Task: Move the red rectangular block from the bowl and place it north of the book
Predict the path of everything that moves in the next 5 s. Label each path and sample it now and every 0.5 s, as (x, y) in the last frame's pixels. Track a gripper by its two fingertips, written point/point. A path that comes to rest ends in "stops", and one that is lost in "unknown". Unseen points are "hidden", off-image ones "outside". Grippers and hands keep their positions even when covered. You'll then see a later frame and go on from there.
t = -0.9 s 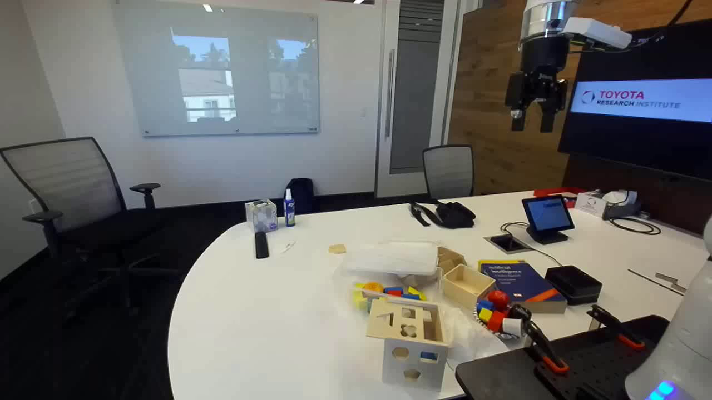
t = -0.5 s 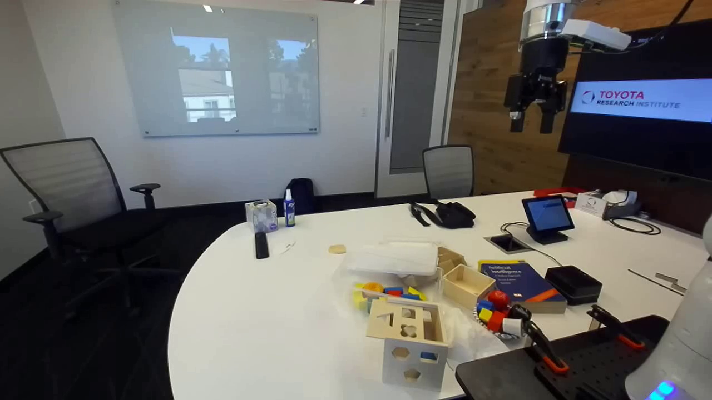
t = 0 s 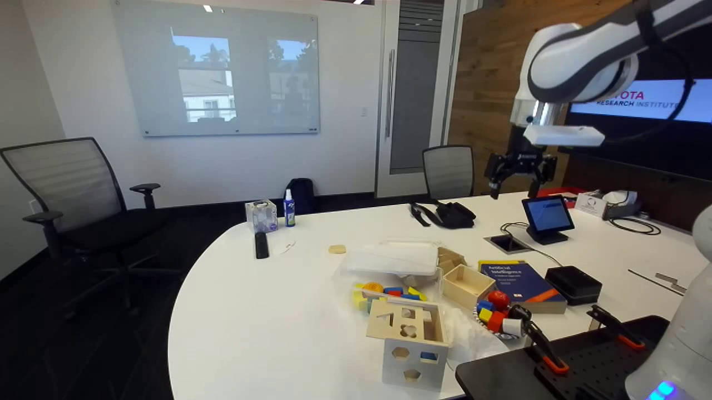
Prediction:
red rectangular block: (496, 321) (496, 321) (496, 321) (496, 321) (496, 321) (496, 321) (497, 320) (495, 319) (490, 317) (486, 316) (476, 305)
small white cup: (512, 327) (512, 327) (512, 327) (512, 327) (511, 326) (511, 326) (511, 325) (510, 324) (506, 324) (502, 324) (498, 323)
gripper: (528, 198)/(494, 198) (515, 231)/(481, 224) (518, 277)/(485, 267) (522, 313)/(488, 302) (525, 328)/(490, 317) (521, 329)/(486, 318) (514, 328)/(480, 317) (505, 329)/(481, 321) (498, 327)/(486, 324) (492, 326)/(480, 322) (479, 312)/(467, 307)

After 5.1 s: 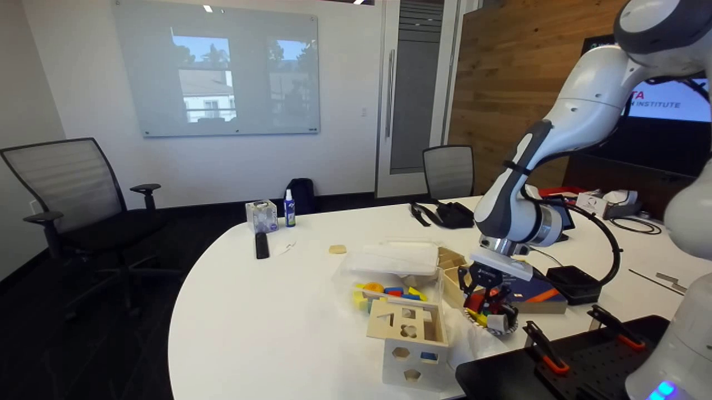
red rectangular block: (475, 303) (479, 296) (494, 291) (508, 289) (523, 293) (530, 297) (530, 302) (531, 311) stops
gripper: (478, 311)/(466, 306) (484, 302)/(473, 295) (498, 292)/(489, 284) (513, 292)/(504, 284) (529, 296)/(520, 287) (534, 299)/(526, 290) (533, 303)/(525, 294) (534, 314)/(526, 305) (534, 317)/(526, 307) (542, 318)/(522, 295) (542, 303)/(516, 281)

